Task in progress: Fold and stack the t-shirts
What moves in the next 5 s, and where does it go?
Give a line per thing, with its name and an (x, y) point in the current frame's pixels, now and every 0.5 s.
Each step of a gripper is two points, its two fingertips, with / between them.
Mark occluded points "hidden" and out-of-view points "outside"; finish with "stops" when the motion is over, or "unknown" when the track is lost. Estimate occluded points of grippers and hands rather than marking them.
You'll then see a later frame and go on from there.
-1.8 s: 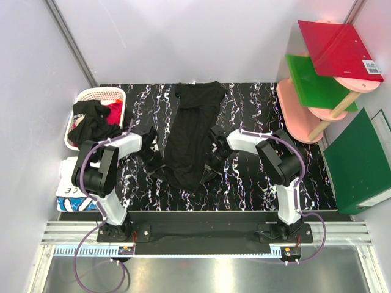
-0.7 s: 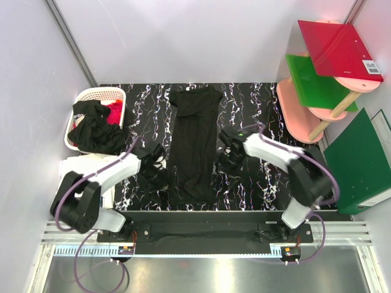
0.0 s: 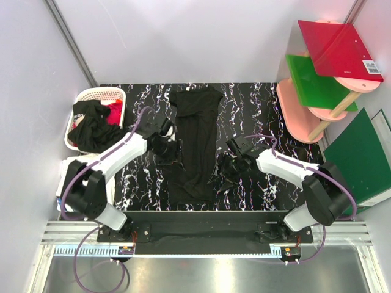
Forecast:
black t-shirt: (194, 144) (194, 144) (194, 144) (191, 154) stops
robot's left gripper: (172, 172)/(184, 170) (183, 184)/(193, 184) (187, 189)/(187, 189) (167, 212)/(185, 213) (166, 191)/(186, 192) (178, 137)/(178, 137) (182, 126)/(182, 126) (171, 128)/(171, 128) (168, 147)/(168, 147) (157, 150)/(174, 148) (150, 178)/(169, 172)
robot's right gripper: (209, 183)/(221, 190) (209, 182)/(221, 190) (210, 184)/(223, 191) (210, 186)/(223, 193) (209, 187)/(220, 194) (200, 142)/(200, 142) (224, 132)/(224, 132) (212, 110)/(212, 110) (222, 109)/(222, 109) (222, 89)/(229, 91) (242, 130)/(250, 141)

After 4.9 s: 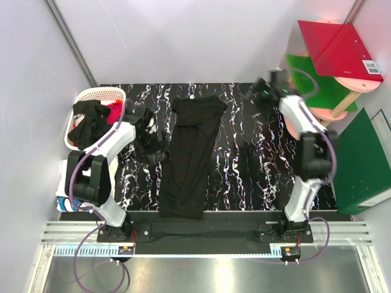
black t-shirt: (190, 156) (190, 156) (190, 156) (190, 156) (190, 156) (190, 156) (190, 154) (192, 147) (193, 140) (193, 137) (193, 134)
robot's left gripper: (151, 165)/(170, 159) (149, 199)/(168, 191) (149, 208)/(167, 200) (149, 213)/(165, 206) (154, 215)/(171, 210) (155, 216)/(172, 211) (165, 216)/(165, 216) (170, 190)/(170, 190) (176, 172)/(176, 172) (177, 155)/(177, 155) (169, 148)/(187, 144)
robot's right gripper: (241, 101)/(251, 110) (227, 175)/(234, 183) (210, 207)/(219, 213) (193, 202)/(202, 206) (201, 208)/(211, 211) (201, 209)/(210, 213) (194, 209)/(194, 209) (199, 209)/(199, 209) (209, 174)/(209, 174) (205, 161)/(205, 161) (209, 151)/(209, 151)

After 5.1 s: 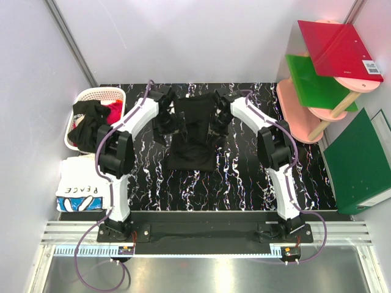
robot's left gripper: (166, 146)/(185, 141) (167, 144)/(174, 143) (169, 151)/(169, 151) (166, 151)/(166, 151) (167, 153)/(167, 153) (180, 159)/(180, 159) (185, 139)/(185, 139) (177, 131)/(177, 131) (172, 135)/(172, 135) (167, 143)/(167, 143) (159, 154)/(175, 146)
robot's right gripper: (206, 143)/(213, 146) (212, 126)/(212, 126) (206, 158)/(206, 158) (202, 149)/(202, 149) (207, 134)/(207, 134) (213, 127)/(213, 127) (218, 133)/(218, 133) (212, 141)/(212, 141) (201, 153)/(201, 153) (203, 126)/(203, 126) (217, 127)/(232, 132)

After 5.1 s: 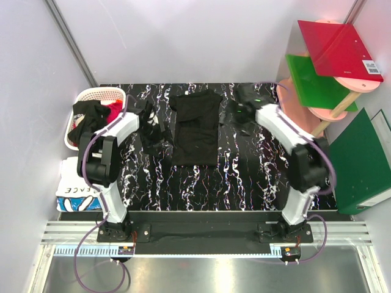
black t-shirt: (196, 128) (196, 128) (196, 128) (199, 132) (202, 137) (204, 122) (203, 117) stops
robot's left gripper: (159, 156)/(176, 148) (165, 165)/(179, 156) (178, 160)/(178, 160) (177, 165)/(177, 165) (182, 159)/(182, 159) (193, 126)/(193, 126) (187, 112)/(187, 112) (182, 114)/(192, 101) (183, 110)/(193, 98) (164, 119)/(176, 107) (163, 129)/(175, 118)
robot's right gripper: (221, 127)/(239, 135) (212, 153)/(221, 167) (207, 151)/(208, 152) (213, 162)/(213, 162) (217, 163)/(217, 163) (220, 124)/(220, 124) (216, 113)/(216, 113) (218, 100)/(229, 111) (222, 87)/(234, 98) (216, 88)/(229, 96) (211, 98)/(221, 105)

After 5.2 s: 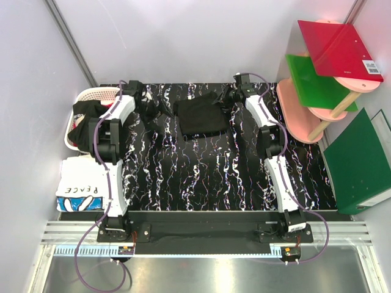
robot's left gripper: (161, 130)/(174, 119) (161, 137)/(174, 126) (161, 143)/(174, 132) (162, 145)/(175, 135) (162, 146)/(175, 135) (162, 146)/(175, 135) (162, 146)/(175, 136) (162, 146)/(176, 136) stops
robot's right gripper: (212, 103)/(214, 105) (207, 96)/(216, 106) (210, 98)/(217, 104) (210, 102)/(213, 104) (210, 101)/(215, 106) (212, 98)/(214, 100) (212, 98)/(214, 100) (213, 99)/(219, 105) (214, 102)/(214, 102) (216, 98)/(216, 98) (221, 77)/(221, 77)

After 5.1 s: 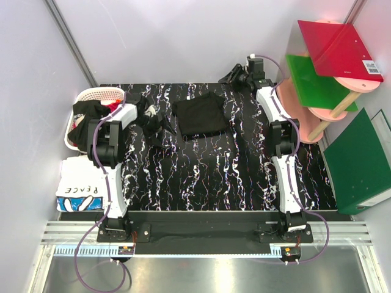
black t-shirt: (201, 115) (201, 115) (202, 117) (204, 128) (210, 152) (210, 154) (211, 154) (211, 154) (211, 153) (212, 151) (213, 149)
robot's left gripper: (163, 146)/(177, 135) (168, 100)/(181, 90) (182, 113)/(187, 108) (191, 121)/(192, 120) (187, 159)/(200, 147) (183, 160)/(197, 150) (189, 150)/(189, 150) (190, 150)/(190, 150) (189, 151)/(189, 151) (190, 149)/(190, 149) (190, 146)/(195, 143)
robot's right gripper: (218, 81)/(224, 86) (216, 88)/(226, 99) (216, 102)/(226, 111) (221, 130)/(221, 130) (225, 146)/(231, 152) (225, 135)/(237, 143) (221, 131)/(230, 138) (215, 137)/(223, 142) (217, 136)/(217, 136) (222, 129)/(222, 129) (225, 132)/(225, 132)

